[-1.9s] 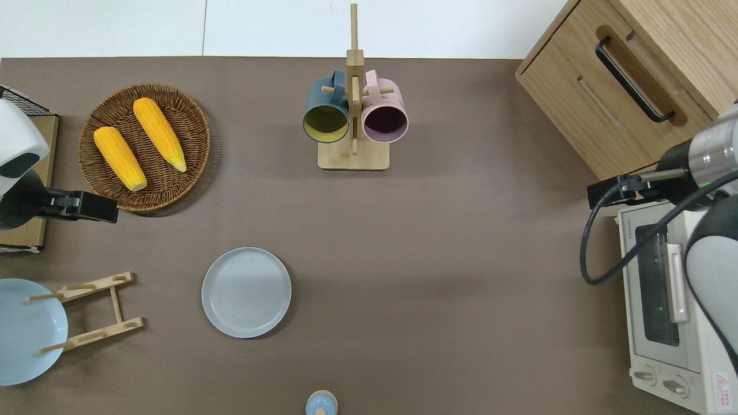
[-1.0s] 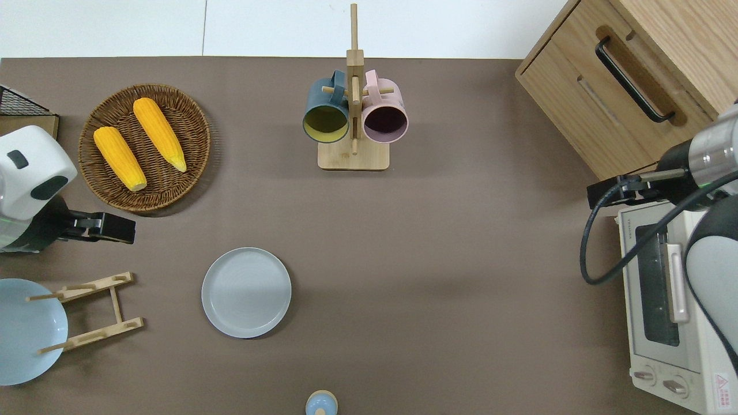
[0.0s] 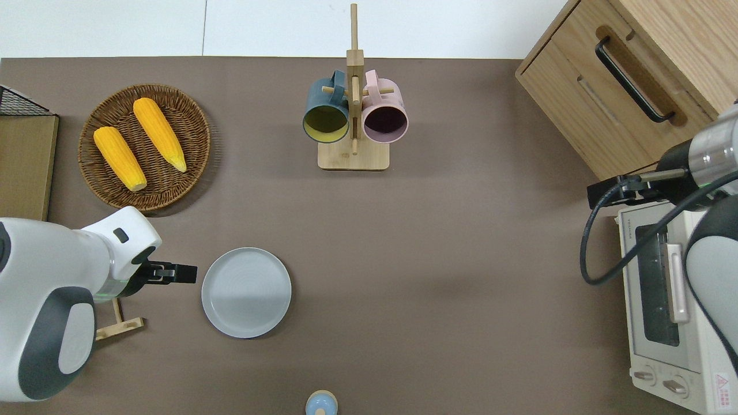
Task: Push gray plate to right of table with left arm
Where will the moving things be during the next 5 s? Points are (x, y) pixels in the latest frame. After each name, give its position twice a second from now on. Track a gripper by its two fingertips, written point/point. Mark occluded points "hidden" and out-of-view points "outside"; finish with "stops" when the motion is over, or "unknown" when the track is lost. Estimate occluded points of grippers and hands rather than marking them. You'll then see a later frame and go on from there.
gray plate: (247, 293) (247, 293) (247, 293) (247, 293) (247, 293) (248, 293) (250, 293) (274, 292) (306, 292) (339, 290) (372, 288)
left gripper: (196, 278)/(197, 271) (209, 288)/(210, 281) (225, 298)/(226, 291) (232, 301)/(232, 294) (229, 300)/(230, 293) (227, 299)/(227, 292) (224, 299)/(224, 292) (249, 299)/(249, 292) (285, 301)/(285, 294) (320, 300)/(319, 293) (355, 299)/(354, 292)

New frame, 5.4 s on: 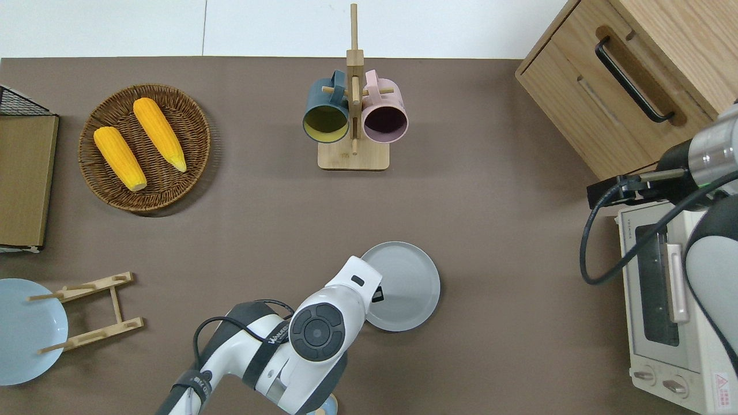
gray plate: (398, 286) (425, 286) (451, 286) (464, 287) stops
left gripper: (383, 297)/(382, 290) (413, 297)/(412, 290) (441, 297)/(440, 290) (456, 297)/(455, 290) (462, 300)/(461, 293) (464, 298)/(463, 291) (454, 289)/(453, 282) (415, 267)/(414, 260) (361, 255)/(360, 247) (309, 249)/(307, 241) (246, 248)/(246, 240)

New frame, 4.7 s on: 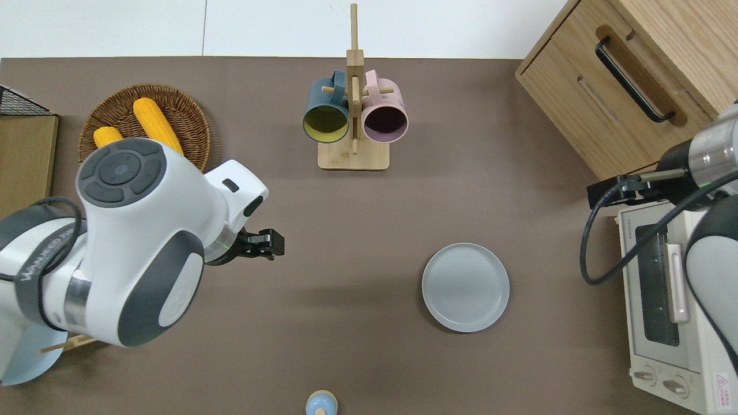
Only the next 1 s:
left gripper: (285, 247)/(284, 239) (213, 248)/(213, 240) (141, 250)/(142, 242)

